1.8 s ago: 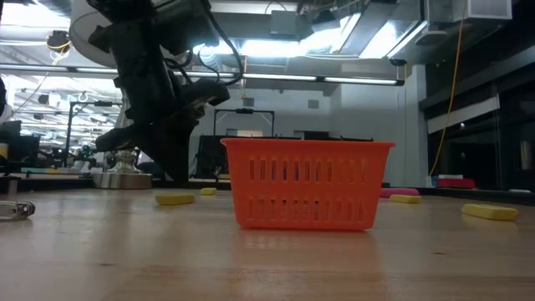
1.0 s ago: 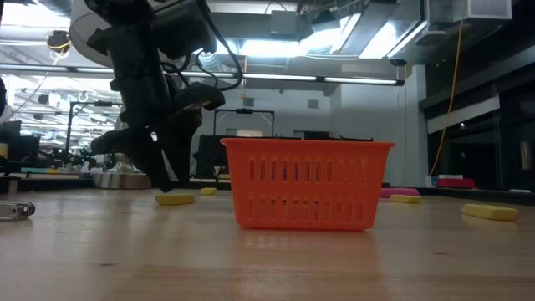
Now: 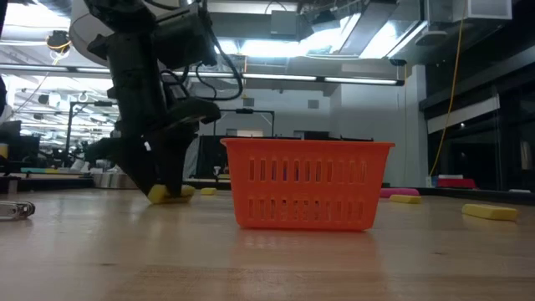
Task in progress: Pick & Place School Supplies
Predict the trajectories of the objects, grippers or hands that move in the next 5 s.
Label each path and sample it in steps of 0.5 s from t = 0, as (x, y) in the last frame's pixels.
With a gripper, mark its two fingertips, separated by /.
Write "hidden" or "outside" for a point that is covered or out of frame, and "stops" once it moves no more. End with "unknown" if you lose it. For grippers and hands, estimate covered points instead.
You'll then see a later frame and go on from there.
yellow eraser: (171, 194) (166, 194) (204, 136) (242, 78) (259, 131) (277, 185) (283, 207) stops
yellow eraser: (208, 191) (208, 191) (208, 191) (208, 191) (208, 191) (208, 191) (208, 191) (208, 191) (208, 191) (207, 191) (218, 172)
robot's left gripper: (153, 205)/(170, 201) (156, 204)/(159, 203) (221, 142)/(223, 140) (240, 85)/(240, 82) (286, 109)/(286, 107) (278, 135)/(278, 130) (232, 104)/(241, 103) (182, 168)/(201, 169) (193, 174)/(213, 173) (197, 193)/(216, 192) (201, 193)/(207, 193)

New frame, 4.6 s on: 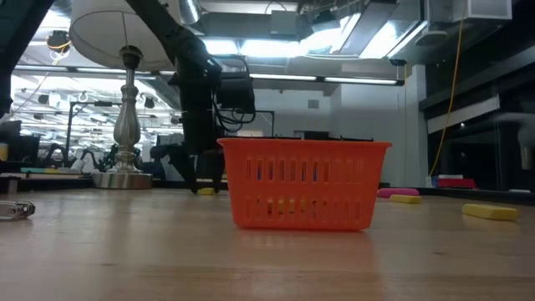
yellow eraser: (206, 191) (221, 167) (235, 142) (253, 131) (292, 169) (301, 199) (301, 205) stops
robot's left gripper: (196, 194)/(215, 194) (203, 190)/(208, 190) (210, 115)/(213, 112) (248, 124)/(251, 119) (278, 124)/(286, 112) (274, 74)/(286, 59) (219, 50)/(231, 43) (217, 49)/(228, 42) stops
robot's right gripper: outside outside outside outside outside outside outside (500, 123)/(533, 133) (488, 178)/outside (483, 222)/outside (470, 224)/(523, 233)

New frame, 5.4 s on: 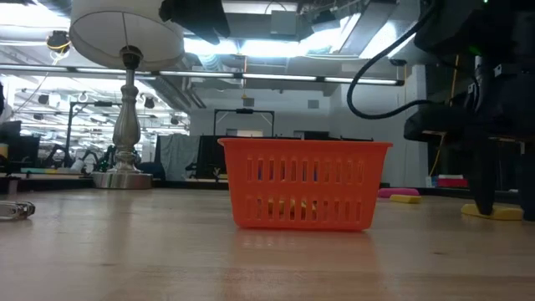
yellow eraser: (492, 212) (433, 184) (331, 35) (291, 84) (296, 136) (302, 187) (304, 208) stops
yellow eraser: (405, 199) (405, 199) (405, 199) (405, 199) (405, 199) (405, 199) (405, 199) (405, 199) (407, 199) (403, 199) (386, 186)
robot's left gripper: (218, 45)/(227, 38) (218, 45)/(227, 38) (212, 48)/(222, 41) (206, 48)/(216, 41) (194, 51)/(203, 47) (170, 20)/(172, 13) (172, 16)/outside (175, 10)/outside (174, 8)/outside (173, 6)/outside (172, 5)/outside
robot's right gripper: (478, 226)/(523, 234) (427, 189)/(440, 192) (334, 31)/(346, 44) (290, 81)/(304, 95) (277, 65)/(305, 94) (339, 75)/(367, 96) (380, 148)/(403, 153) (393, 172)/(414, 174) (392, 199)/(413, 200) (395, 206)/(410, 205) (394, 190)/(402, 191)

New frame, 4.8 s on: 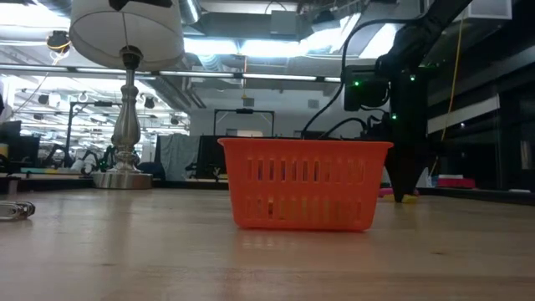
yellow eraser: (400, 199) (364, 166) (328, 133) (307, 113) hidden hidden hidden hidden hidden hidden hidden
pink-handled metal hole punch: (12, 210) (12, 210) (12, 210) (12, 210) (12, 210) (12, 210) (12, 210) (12, 210) (57, 171) (113, 121) (184, 92)
robot's left gripper: (172, 7)/outside (171, 4)/outside (171, 3)/outside outside (150, 28)/(150, 11) (34, 52)/(10, 15) outside outside outside outside (218, 80)/(219, 78)
robot's right gripper: (399, 203)/(404, 203) (387, 88)/(394, 100) (316, 73)/(326, 88) (291, 102)/(315, 128) (322, 36)/(337, 55) (361, 28)/(374, 44) (366, 19)/(378, 36) (367, 18)/(378, 35) (370, 11)/(381, 30) (370, 10)/(381, 29) (378, 15)/(388, 33)

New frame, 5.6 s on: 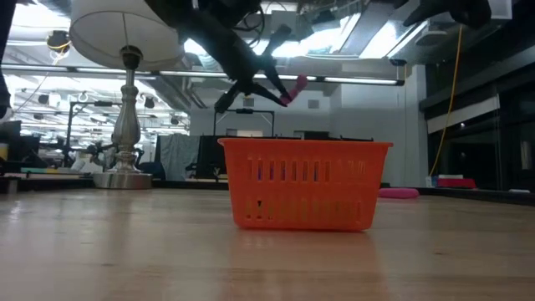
pink-handled metal hole punch: (293, 90) hidden hidden hidden hidden hidden hidden hidden (286, 146) hidden hidden
robot's left gripper: (287, 105)/(289, 104) (260, 139)/(262, 138) (272, 157)/(274, 156) (273, 159)/(275, 158) (271, 160)/(273, 159) (270, 160)/(274, 158) (276, 157)/(279, 156) (277, 157)/(281, 155) (272, 152)/(277, 150) (262, 156)/(267, 155) (261, 156)/(268, 154)
robot's right gripper: (395, 11)/(404, 29) (398, 4)/(406, 22) (398, 3)/(406, 21) outside/(410, 14) stops

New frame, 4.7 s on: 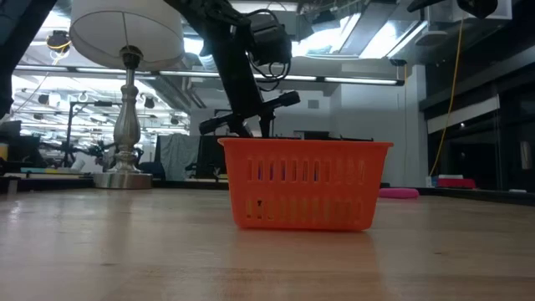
robot's left gripper: (262, 157)/(267, 155) (261, 157)/(270, 154) (265, 155)/(276, 151) (269, 157)/(279, 153) (270, 165)/(278, 162) (300, 99)/(308, 95) (235, 20)/(236, 13) (195, 76)/(196, 70) (159, 95)/(158, 89) (136, 126)/(136, 123) (130, 131)/(130, 124)
robot's right gripper: outside/(409, 13) outside/(409, 13) outside/(409, 13) outside/(408, 13) outside/(409, 13) (401, 8)/(410, 24) (388, 103)/(398, 117) (368, 58)/(376, 78) (373, 45)/(381, 64) (390, 75)/(399, 91) (402, 161)/(408, 160)

